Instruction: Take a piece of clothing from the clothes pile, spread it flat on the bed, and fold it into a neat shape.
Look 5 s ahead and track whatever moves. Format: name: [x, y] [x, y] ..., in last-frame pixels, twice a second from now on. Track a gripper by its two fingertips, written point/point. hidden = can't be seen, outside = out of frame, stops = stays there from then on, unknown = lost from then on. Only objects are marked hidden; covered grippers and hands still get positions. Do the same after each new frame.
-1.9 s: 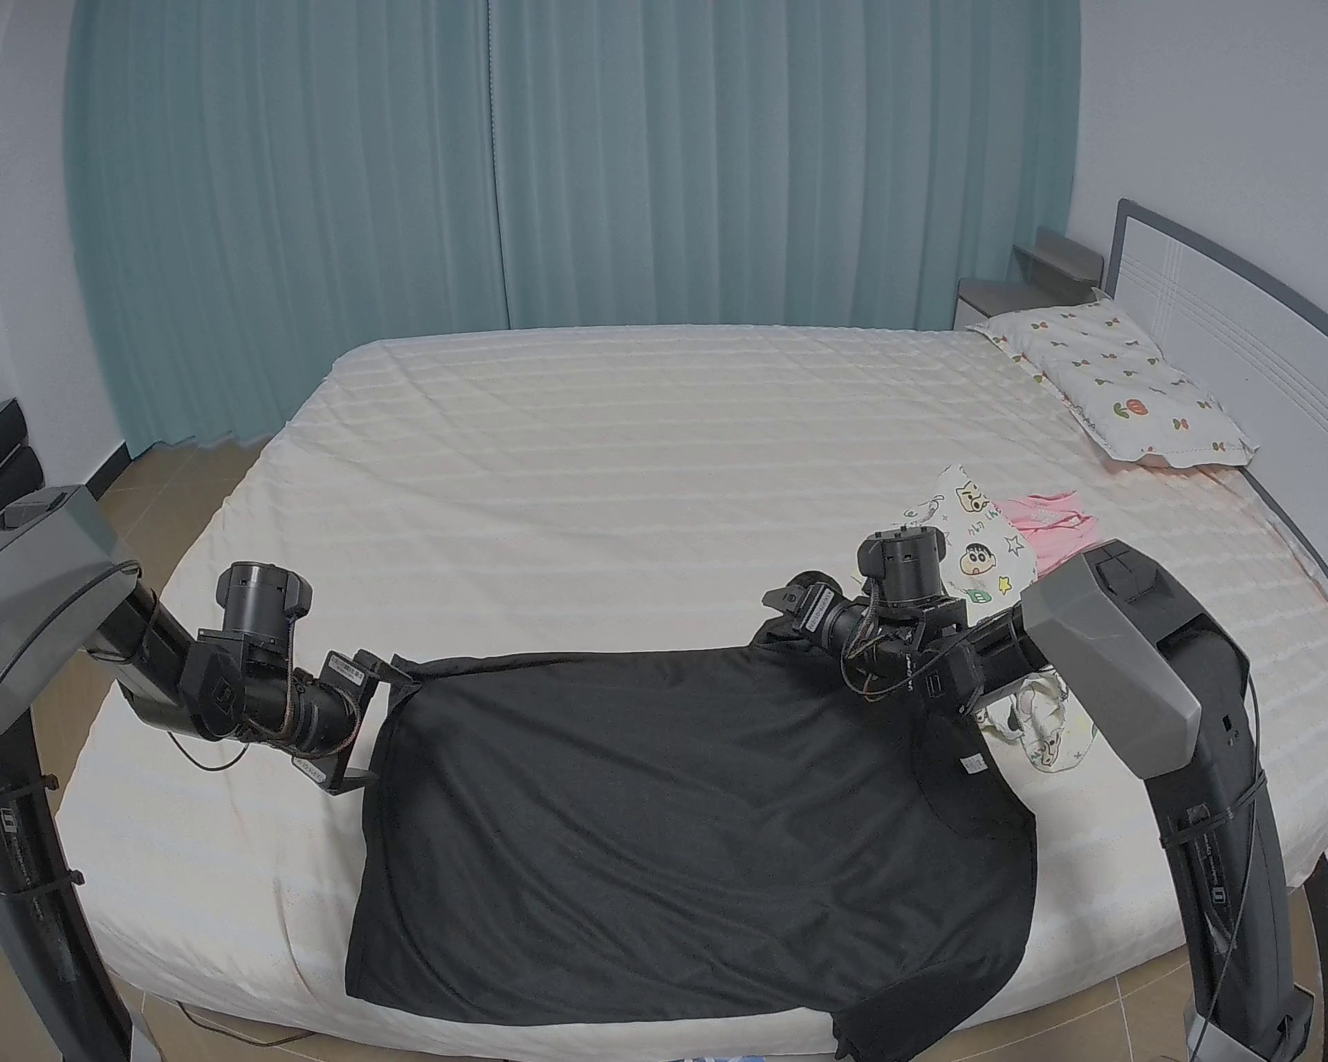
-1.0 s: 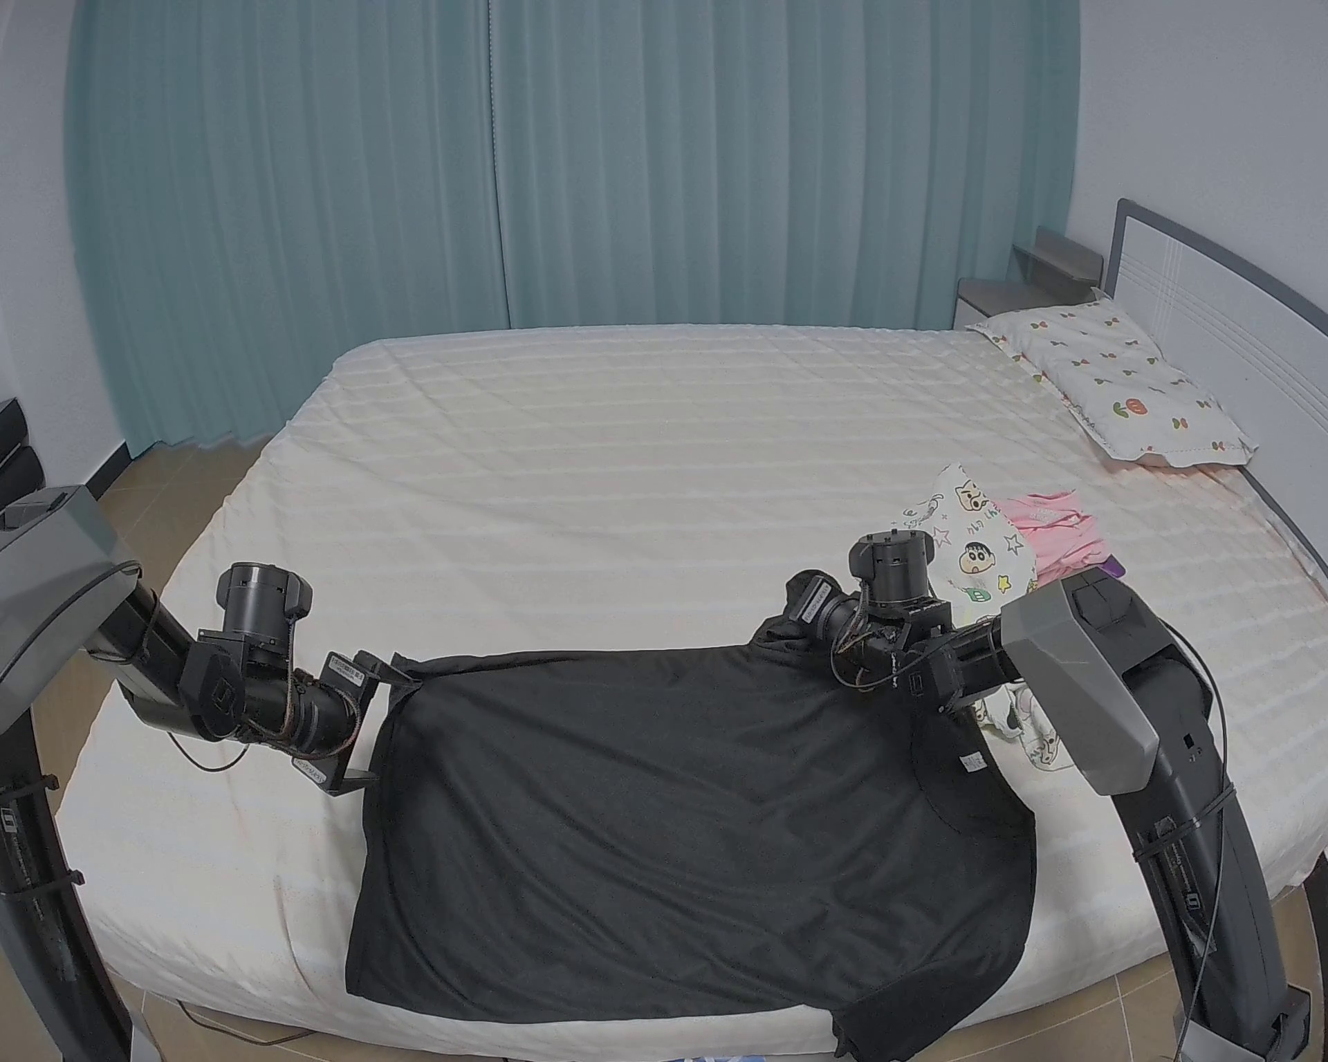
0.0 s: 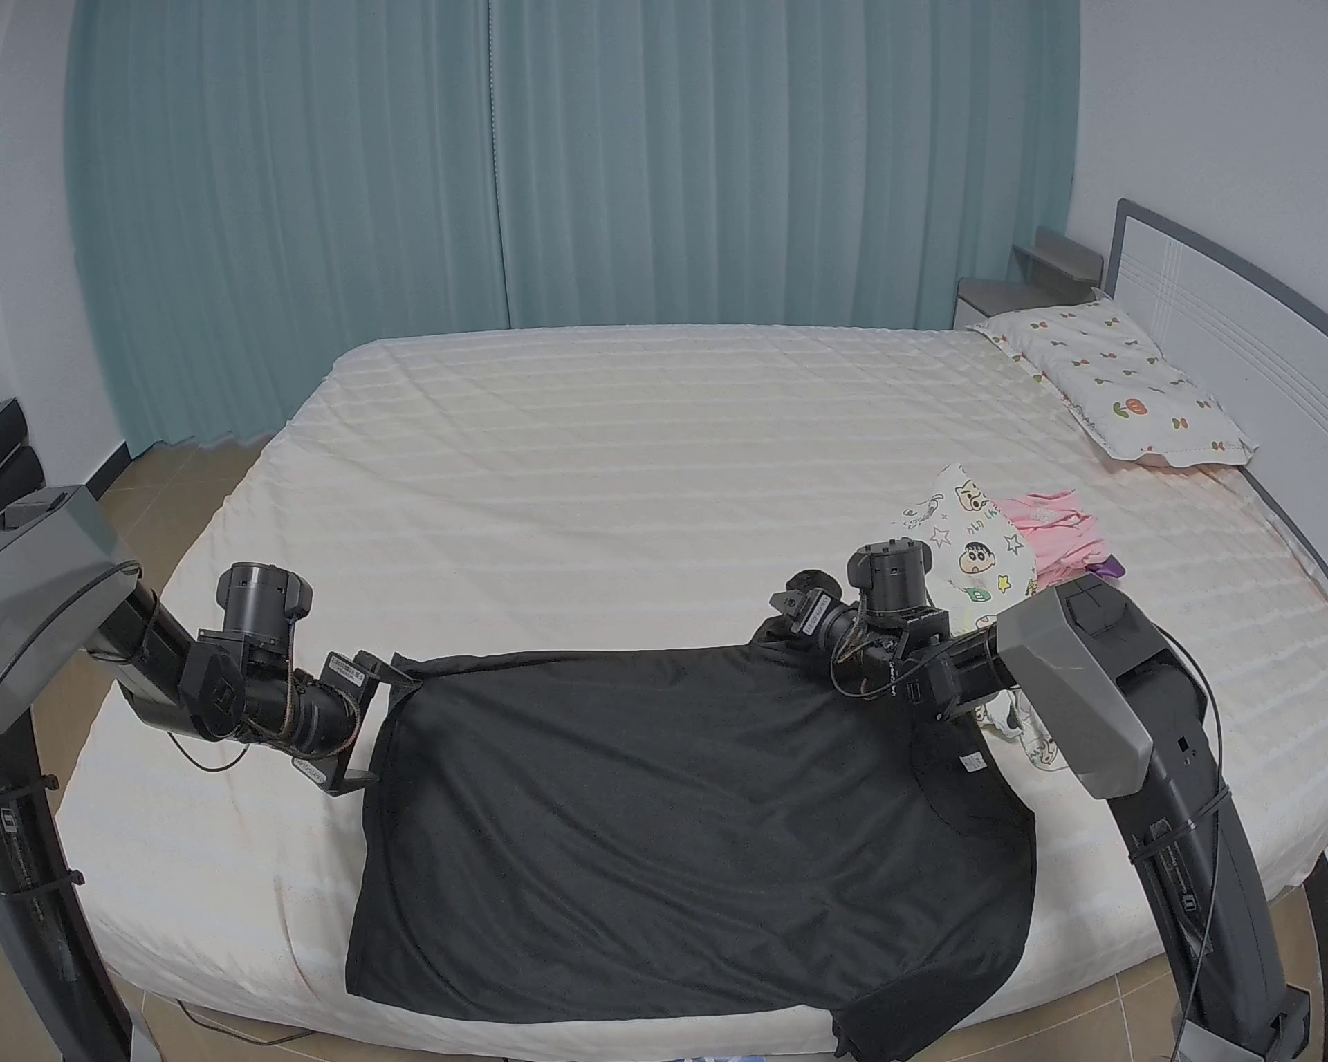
robot's right gripper: [780, 593]/[841, 633] [800, 603]/[813, 612] [785, 571]/[788, 574] [741, 534]/[800, 575] [813, 540]/[872, 578] [822, 585]/[888, 606] [837, 608]/[879, 618] [871, 577]/[876, 579] [886, 560]/[890, 561] [866, 545]/[917, 563] [866, 572]/[936, 595]

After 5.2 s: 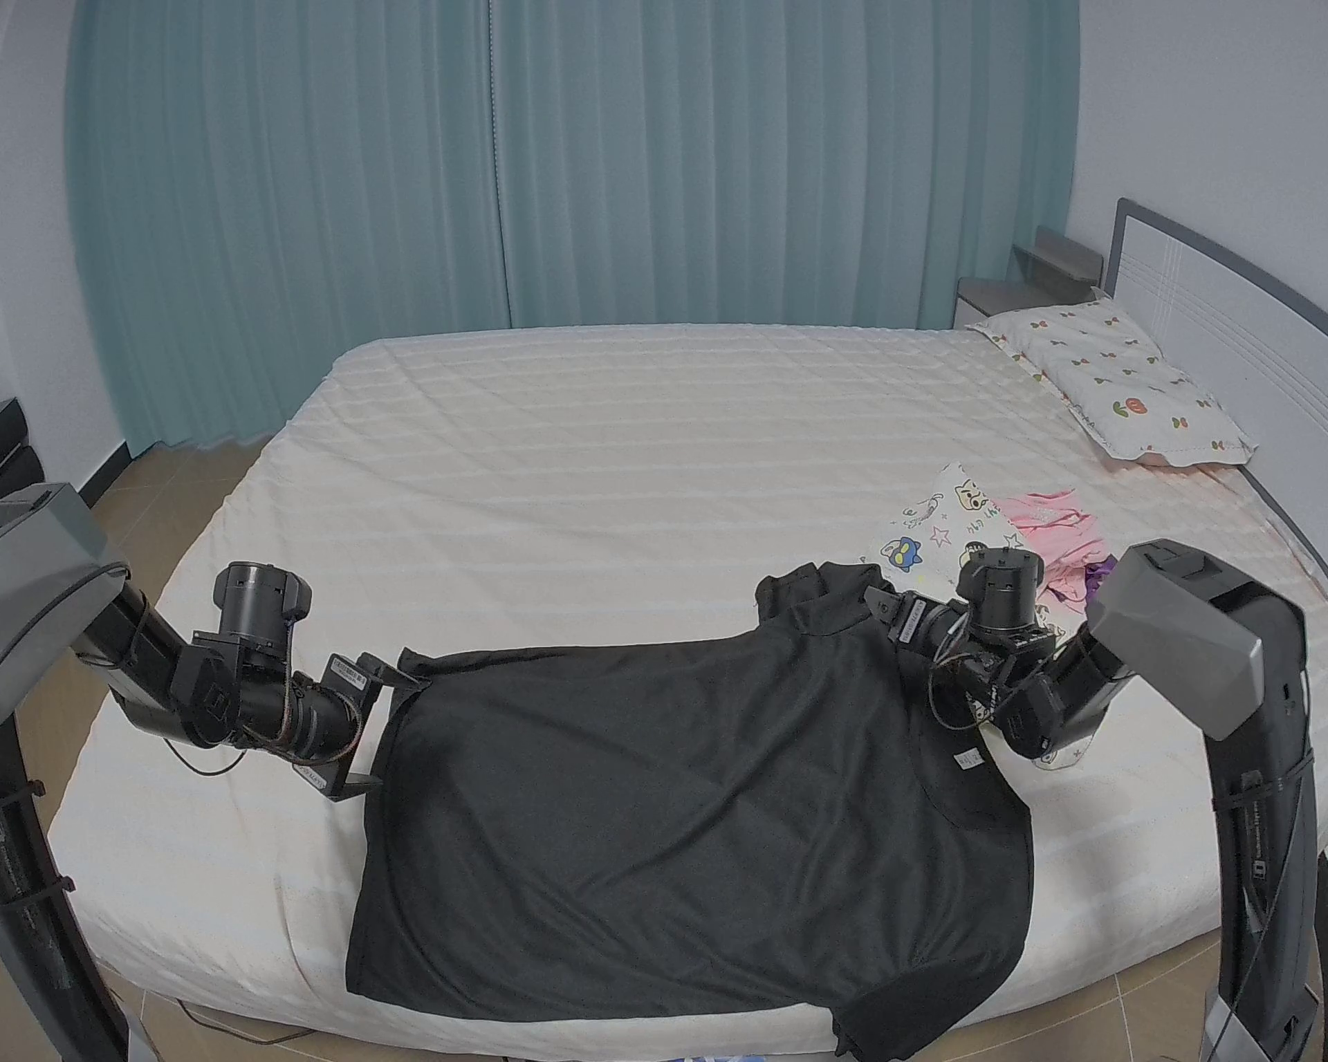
black T-shirt: [701, 819] [701, 761] [699, 730] [699, 730] [699, 730] [699, 730] [699, 728] [699, 726] [698, 718] stops
robot's left gripper: [383, 779]/[420, 689] [381, 832]/[434, 754] [365, 883]/[432, 825] [359, 887]/[435, 847] [382, 883]/[438, 856] [392, 883]/[397, 881] [383, 868]/[387, 864] [379, 856]/[383, 852] [381, 826]/[385, 822] [395, 817]/[399, 813] [393, 822]/[397, 818]
robot's right gripper: [879, 593]/[951, 621] [945, 704]/[1010, 746] [973, 743]/[1026, 795] [970, 774]/[1022, 826] [970, 782]/[1022, 833] [957, 788]/[1017, 826] [959, 802]/[1020, 828] [964, 786]/[995, 801] [982, 708]/[985, 710] [945, 663]/[989, 690] [951, 730]/[1004, 761]

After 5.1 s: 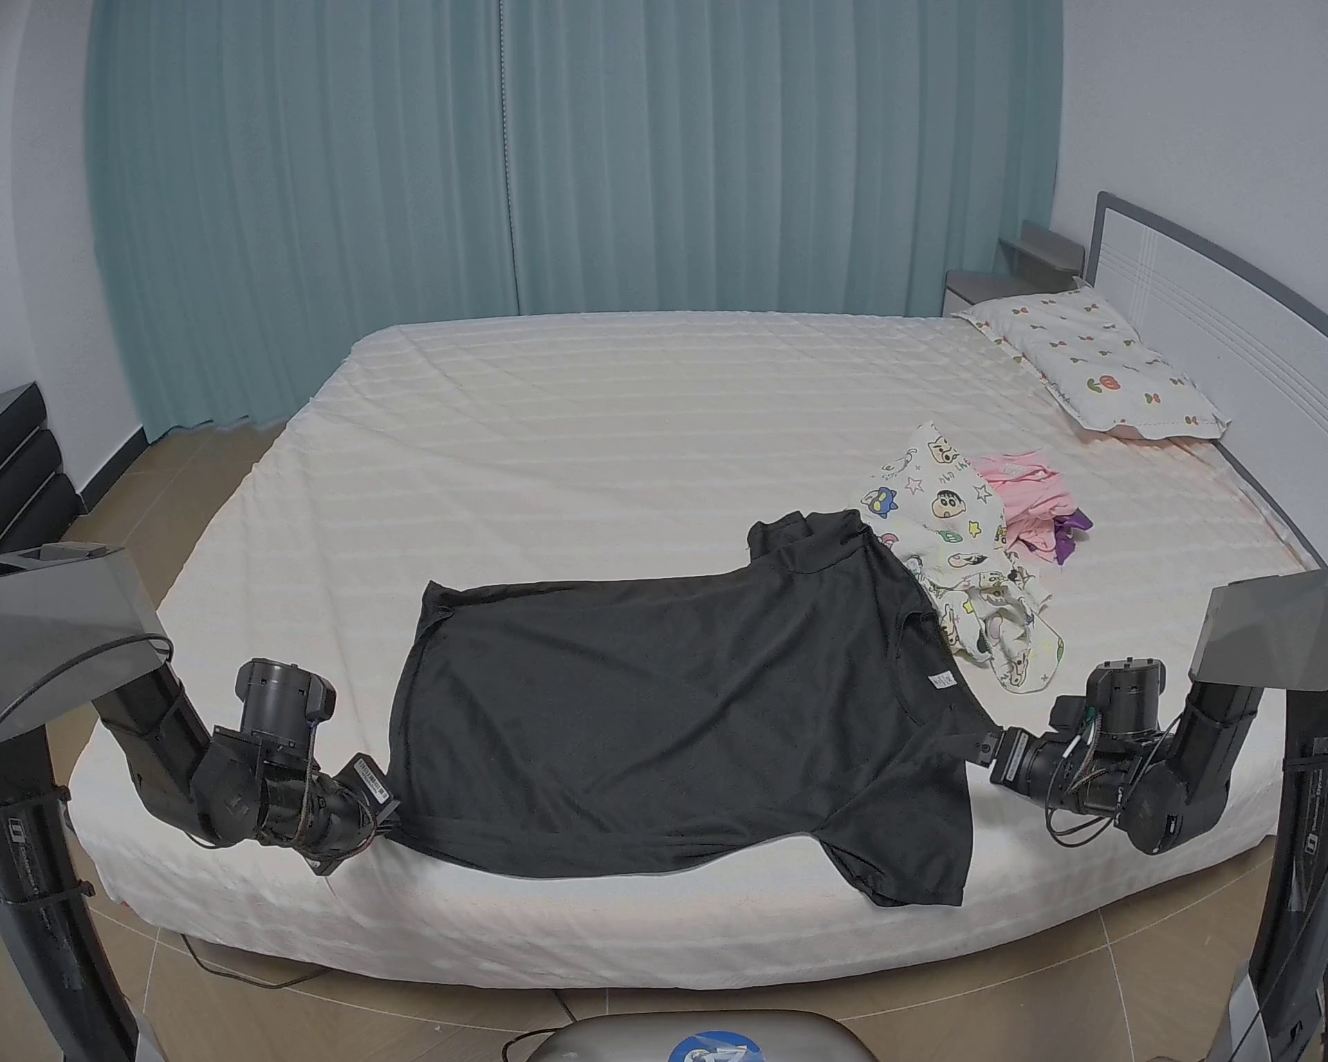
black T-shirt: [697, 709] [697, 709] [699, 709] [702, 710] [705, 714] [703, 732] [699, 761] [698, 770] [697, 758] [697, 741] [695, 737]
robot's left gripper: [392, 823]/[395, 819] [391, 823]/[395, 819] [389, 824]/[393, 820] [377, 828]/[381, 824] [365, 853]/[369, 849] [350, 876]/[355, 874] [342, 931]/[348, 930] [344, 943]/[350, 942] [358, 846]/[364, 844] [363, 805]/[368, 802] [360, 798]/[365, 795]
robot's right gripper: [943, 743]/[997, 770] [930, 783]/[960, 790] [968, 796]/[971, 796] [1016, 794]/[1019, 795] [1040, 817]/[1042, 817] [1037, 882]/[1040, 882] [1053, 894]/[1056, 894] [1053, 888]/[1055, 887] [1036, 828]/[1038, 827] [1029, 782]/[1031, 782] [1021, 759]/[1023, 759]

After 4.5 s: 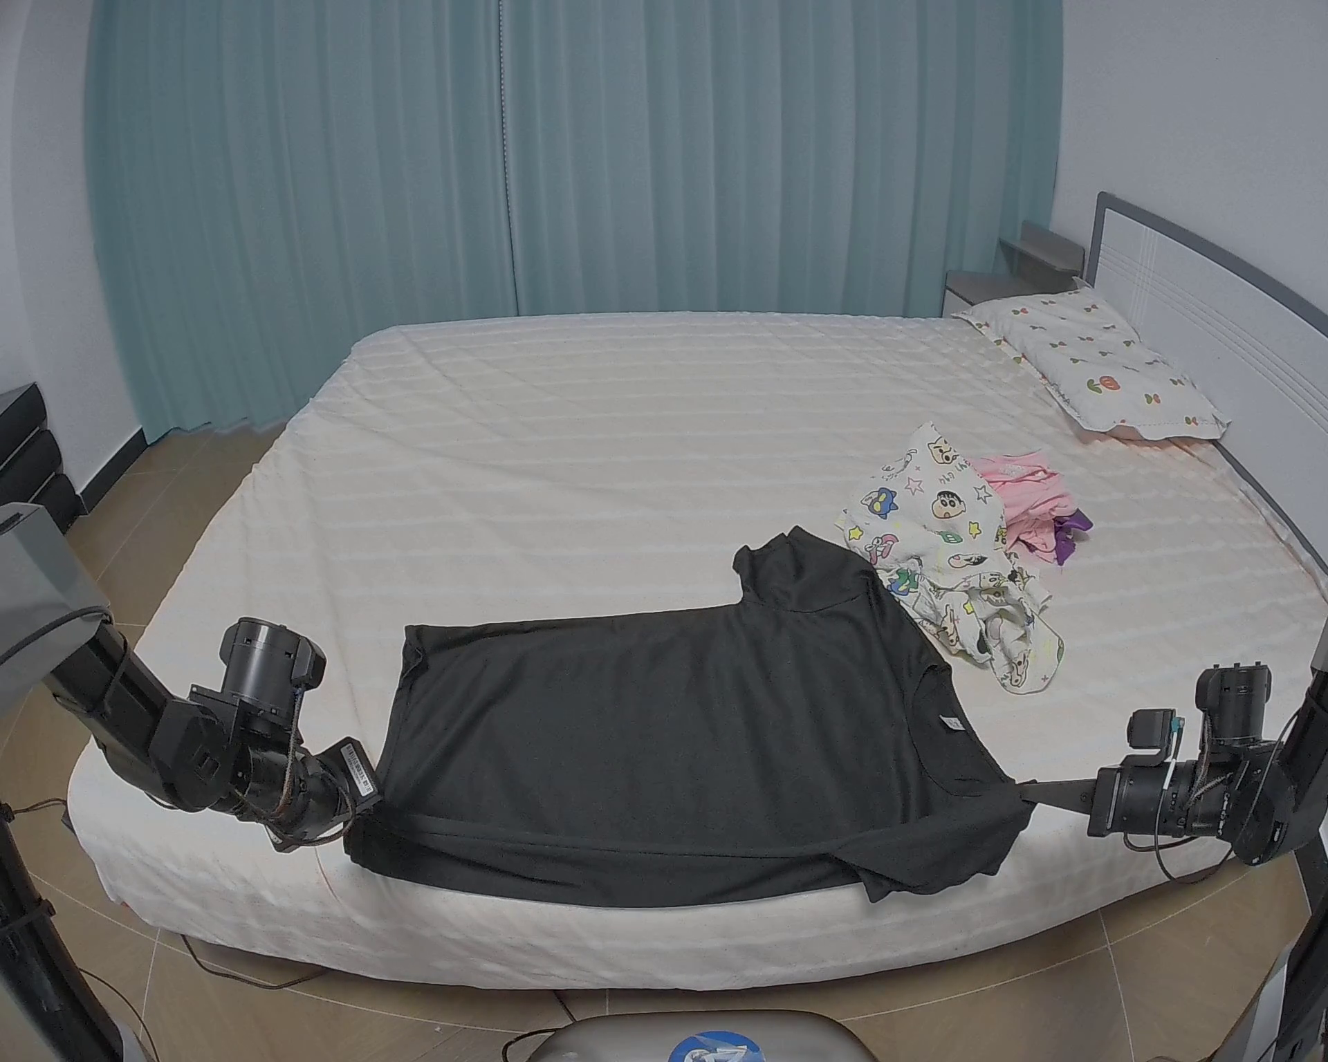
black T-shirt: [697, 741] [695, 737] [694, 734] [693, 734] [693, 734] [693, 734] [693, 734] [693, 765] [693, 809] [693, 821] [693, 821]
robot's left gripper: [363, 805]/[368, 802] [360, 798]/[365, 795] [374, 781]/[378, 778] [392, 771]/[397, 768] [401, 773]/[405, 770] [370, 799]/[437, 742] [331, 779]/[388, 707] [318, 775]/[370, 697] [321, 770]/[373, 693] [350, 716]/[413, 657] [367, 700]/[436, 673]
robot's right gripper: [1029, 782]/[1031, 782] [1021, 759]/[1023, 759] [1007, 749]/[1009, 749] [989, 751]/[992, 751] [973, 757]/[975, 757] [955, 736]/[1002, 747] [996, 718]/[1047, 741] [1001, 722]/[1053, 745] [997, 724]/[1049, 747] [988, 728]/[1042, 750] [979, 734]/[1033, 755]

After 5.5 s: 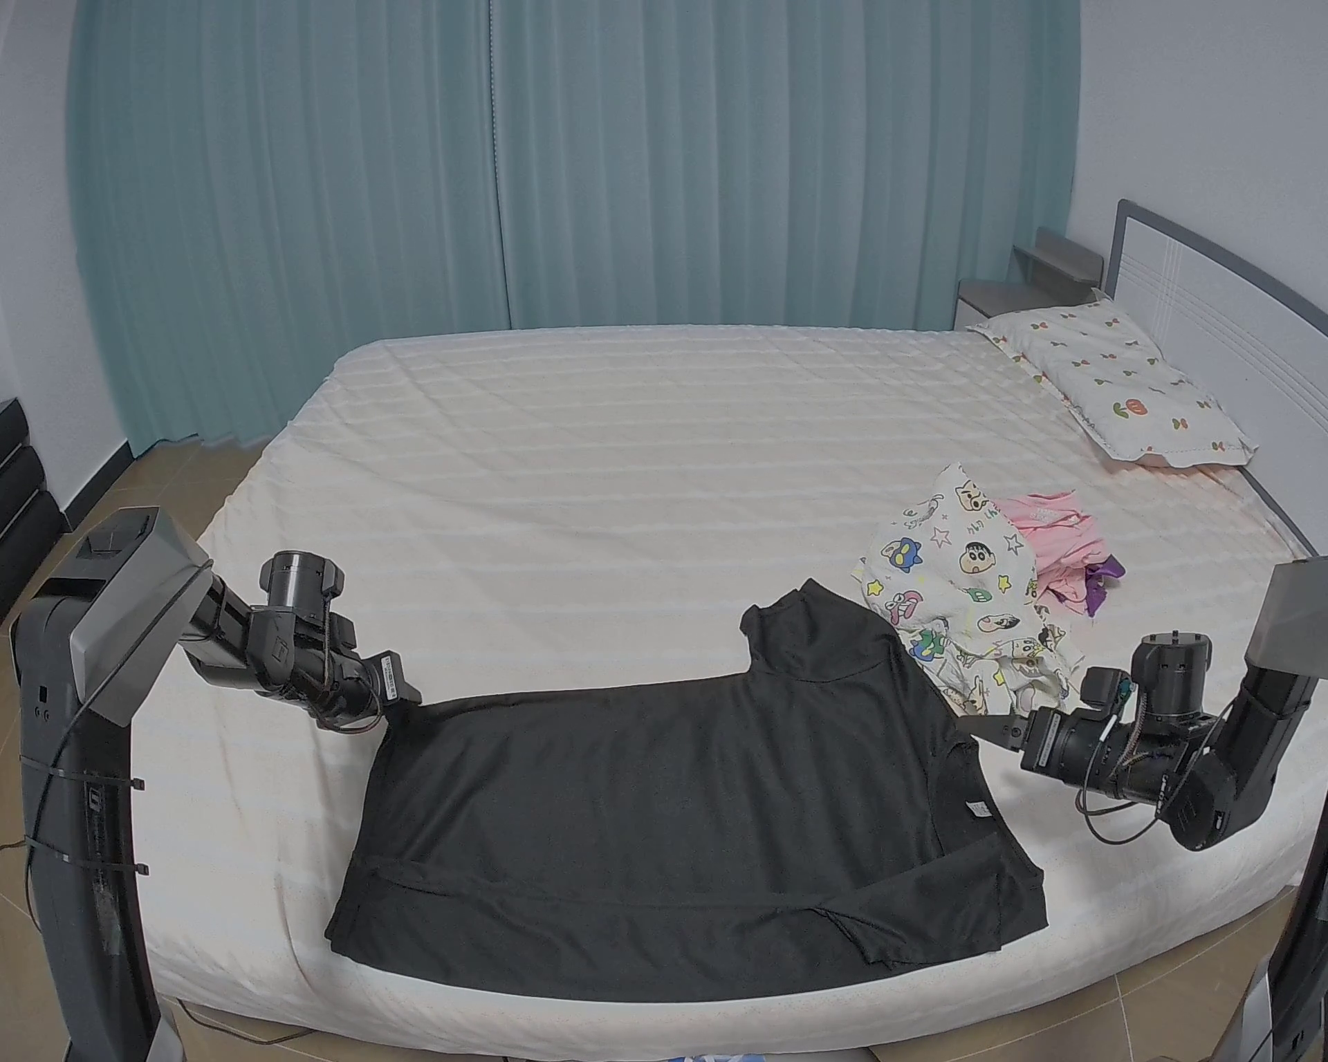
black T-shirt: [693, 821] [693, 821] [691, 818] [690, 816] [689, 814] [691, 811] [687, 807] [689, 811] [691, 809] [691, 831] [690, 858]
robot's left gripper: [401, 706]/[413, 702] [398, 702]/[402, 701] [387, 685]/[391, 683] [384, 678]/[388, 677] [377, 667]/[381, 666] [369, 651]/[373, 649] [350, 654]/[354, 652] [348, 661]/[352, 659] [354, 656]/[359, 654] [350, 683]/[354, 681] [346, 763]/[350, 762]
robot's right gripper: [959, 710]/[1013, 730] [901, 637]/[960, 660] [844, 620]/[911, 635] [852, 624]/[894, 634] [890, 618]/[893, 619] [913, 590]/[916, 591] [919, 596]/[922, 597] [941, 605]/[944, 607] [951, 604]/[954, 605] [965, 645]/[968, 646] [972, 732]/[975, 733]

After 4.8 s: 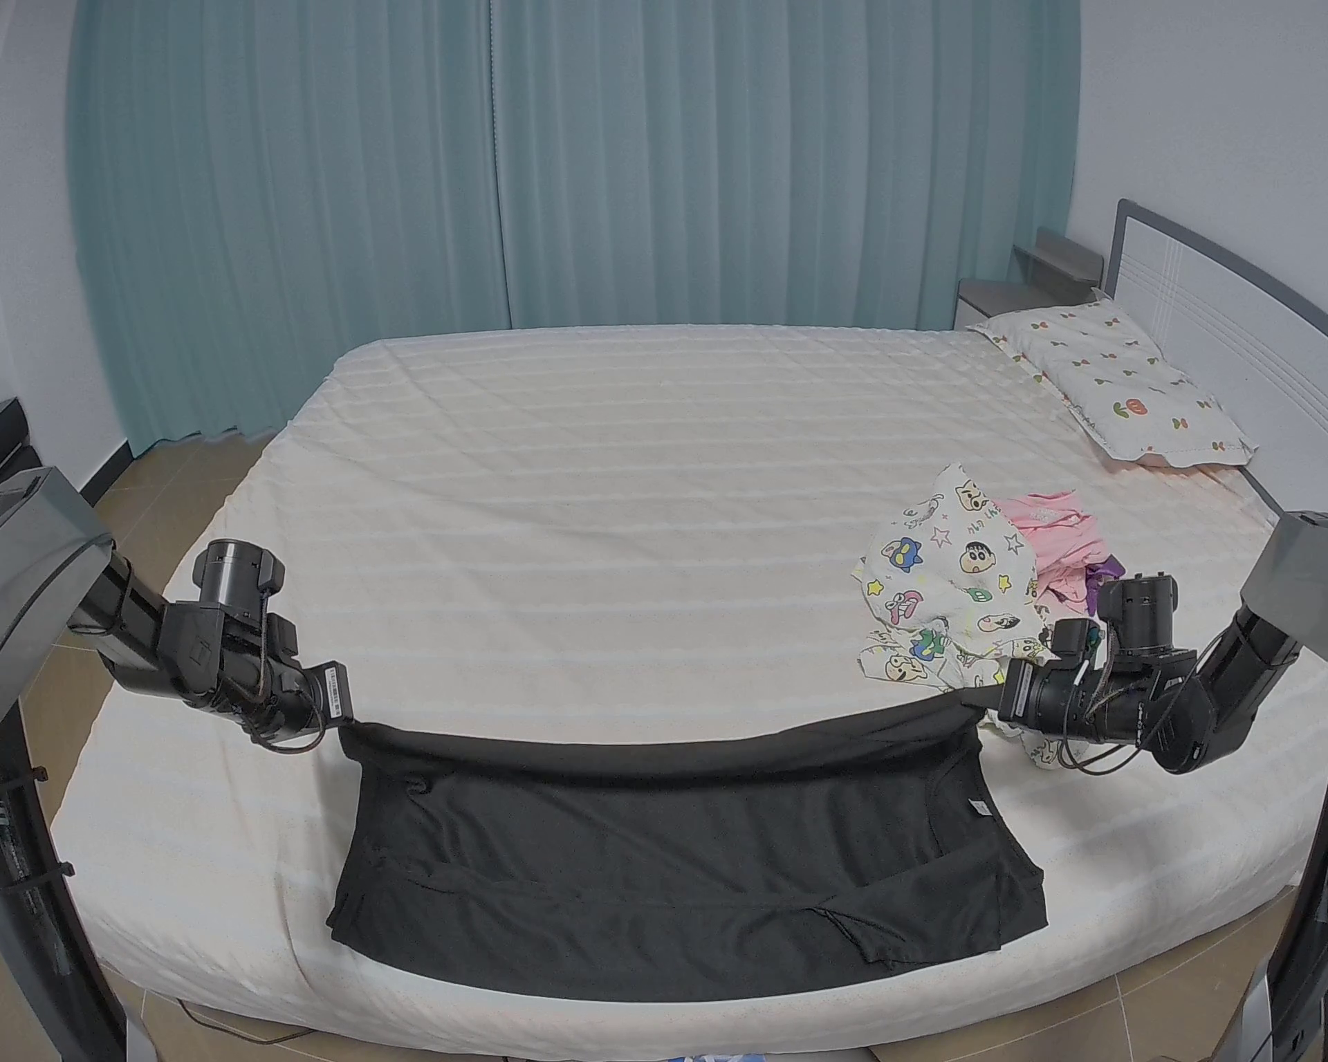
robot's left gripper: [346, 725]/[350, 724] [352, 808]/[356, 807] [355, 834]/[359, 833] [351, 853]/[363, 853] [319, 859]/[399, 850] [312, 878]/[382, 853] [341, 893]/[386, 886] [345, 916]/[350, 915] [337, 933]/[342, 933] [287, 914]/[365, 903] [342, 840]/[410, 783]
robot's right gripper: [970, 696]/[973, 697] [971, 769]/[975, 769] [973, 809]/[976, 809] [972, 830]/[976, 830] [951, 807]/[1011, 812] [988, 778]/[1043, 798] [1002, 809]/[1058, 825] [1001, 820]/[1057, 839] [1003, 828]/[1058, 846] [1004, 825]/[1059, 843] [996, 818]/[1052, 835]

